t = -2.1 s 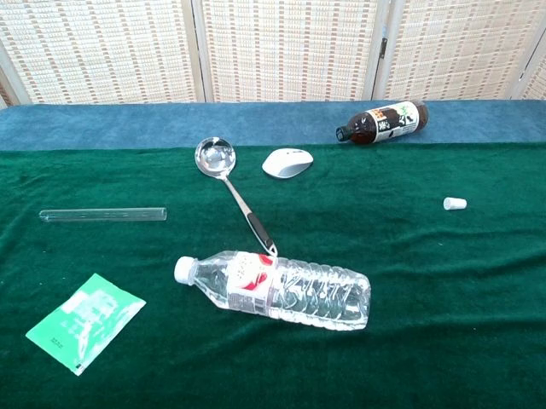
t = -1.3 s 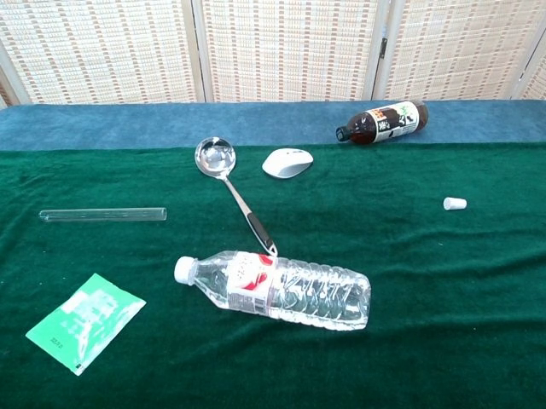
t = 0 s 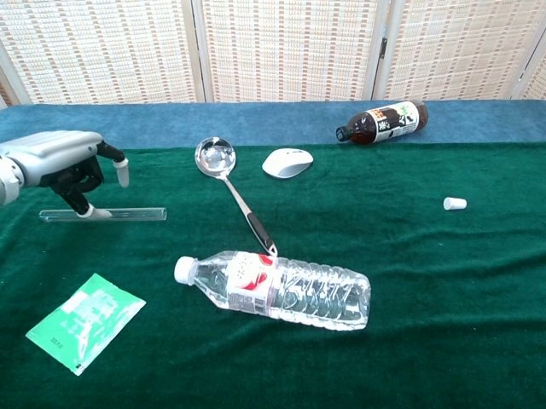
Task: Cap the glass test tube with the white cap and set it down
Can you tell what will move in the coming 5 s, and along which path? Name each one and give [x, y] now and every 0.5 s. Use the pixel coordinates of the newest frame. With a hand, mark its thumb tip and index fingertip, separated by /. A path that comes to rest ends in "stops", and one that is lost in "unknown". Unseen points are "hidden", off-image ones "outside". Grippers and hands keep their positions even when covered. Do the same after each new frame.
glass test tube: [103, 215] [103, 215] [104, 215] [105, 214] [104, 214] [106, 207] [112, 194] [118, 184] [112, 186] [106, 192] [104, 198]
left robot hand: [110, 215]/[125, 185] [113, 223]/[119, 200] [112, 218]/[115, 206] [113, 218]/[116, 208] [113, 220]/[115, 209] [114, 214]/[116, 202] [116, 202]/[119, 188] [120, 193]/[124, 178] [113, 196]/[118, 180] [107, 202]/[113, 186] [106, 207]/[111, 192]
right robot hand: outside outside outside outside outside outside outside outside [535, 166]/[513, 156] [491, 195]/[458, 192] [476, 203]/[445, 201]

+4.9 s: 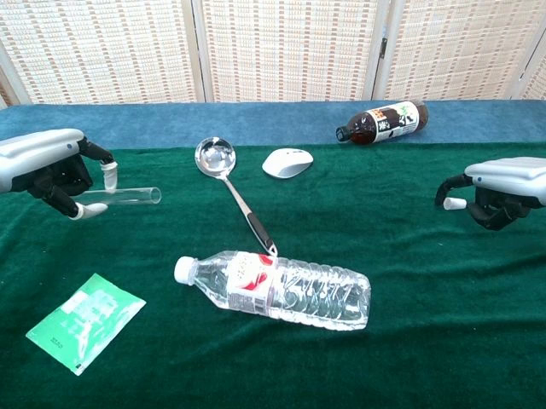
glass test tube: [104, 197] [106, 201] [106, 199] [105, 199] [102, 199] [103, 200] [105, 204] [104, 205] [104, 205] [107, 203] [130, 190]
white cap: [455, 204] [473, 201] [473, 201] [473, 201] [473, 201] [473, 201] [473, 201] [473, 201] [472, 201] [467, 195] [437, 155]
left robot hand: [106, 206]/[111, 191] [108, 209]/[113, 194] [108, 208]/[113, 193] [108, 207]/[112, 192] [104, 208]/[108, 193] [106, 209]/[110, 194] [108, 213]/[112, 199] [106, 215]/[111, 200] [106, 215]/[111, 200] [108, 211]/[112, 197] [131, 199]/[135, 184]
right robot hand: [468, 205]/[438, 204] [506, 194]/[473, 192] [505, 182]/[470, 180] [533, 197]/[507, 126] [524, 198]/[512, 165] [483, 197]/[481, 178] [473, 198]/[474, 188] [473, 201]/[474, 191] [474, 201]/[476, 191] [467, 195]/[470, 185] [442, 155]/[442, 144]

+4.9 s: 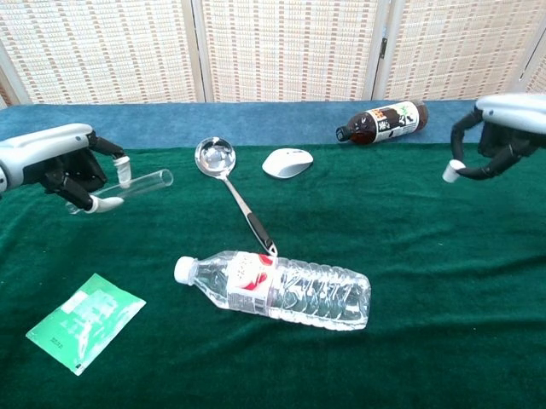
glass test tube: [120, 192] [170, 181] [200, 184] [211, 179] [213, 182] [215, 185] [214, 189] [213, 190] [212, 194] [195, 194] [189, 194]
white cap: [454, 170] [370, 95] [304, 97] [276, 116] [262, 119] [253, 120] [251, 120] [249, 122] [247, 134] [241, 147] [210, 138]
left robot hand: [122, 200]/[125, 186] [168, 192]/[171, 178] [200, 195]/[202, 181] [211, 190]/[212, 177] [213, 192]/[215, 179] [215, 194]/[216, 181] [214, 197]/[216, 184] [213, 199]/[216, 187] [213, 199]/[216, 187] [210, 195]/[212, 182] [200, 196]/[201, 184]
right robot hand: [457, 170]/[458, 160] [381, 93]/[380, 81] [314, 93]/[312, 82] [285, 112]/[284, 101] [271, 116]/[270, 105] [261, 117]/[261, 107] [259, 117]/[259, 107] [257, 119]/[257, 108] [255, 132]/[255, 121] [250, 148]/[250, 136] [269, 130]/[241, 96]

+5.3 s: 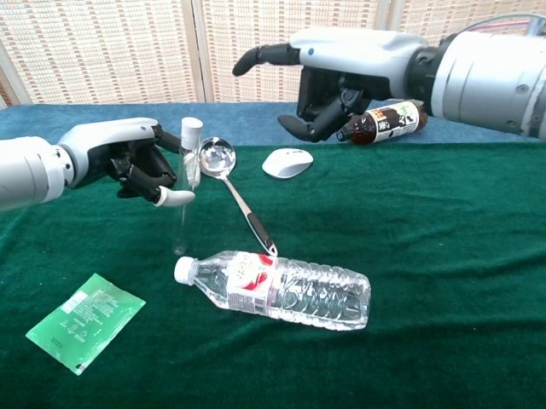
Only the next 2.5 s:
glass test tube: [185, 193] [144, 184] [129, 205] [137, 213] stops
white cap: [191, 133] [175, 153] [177, 206] [189, 223] [194, 225] [194, 225]
left robot hand: [194, 196]/[195, 185] [153, 188]/[155, 173] [139, 214]/[143, 200] [136, 220]/[151, 201] outside outside
right robot hand: [280, 119]/[235, 72] [350, 69]/[307, 19] [392, 72]/[353, 24] [417, 74]/[378, 27] outside outside

